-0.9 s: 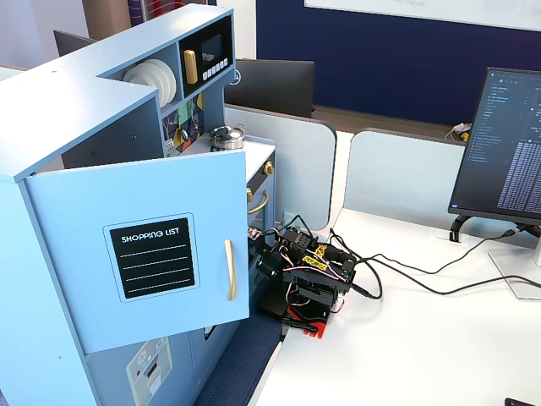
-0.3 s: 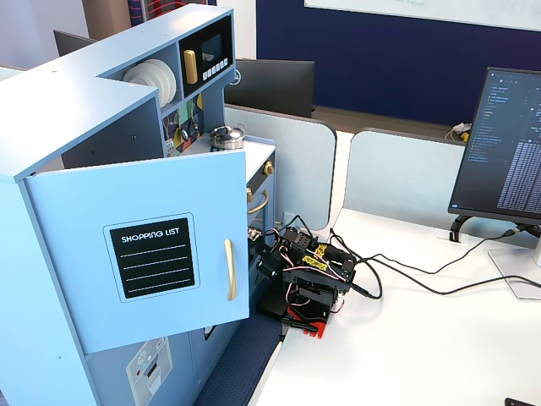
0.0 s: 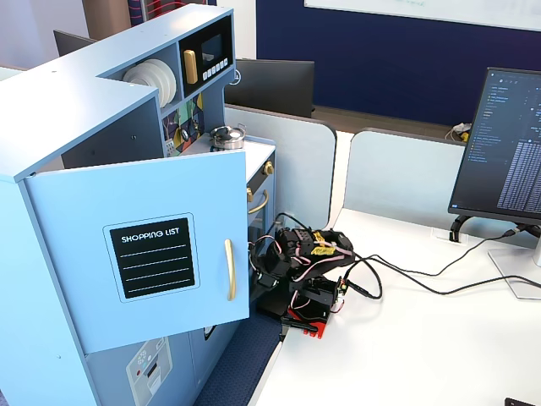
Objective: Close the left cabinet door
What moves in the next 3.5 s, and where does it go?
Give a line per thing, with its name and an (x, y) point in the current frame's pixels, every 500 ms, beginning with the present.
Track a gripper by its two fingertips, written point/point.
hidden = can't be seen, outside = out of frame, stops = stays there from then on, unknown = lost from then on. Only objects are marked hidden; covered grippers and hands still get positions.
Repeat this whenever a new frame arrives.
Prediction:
light blue cabinet door with shopping list: (150, 248) (150, 248) (150, 248) (146, 241) (130, 230) (111, 218) stops
black robot gripper: (249, 300)/(252, 304) (274, 330)/(282, 339) (262, 353)/(276, 360) (225, 341)/(238, 350) (213, 315)/(221, 322) (207, 285)/(211, 288) (253, 282)/(255, 286) (254, 283)/(257, 286)

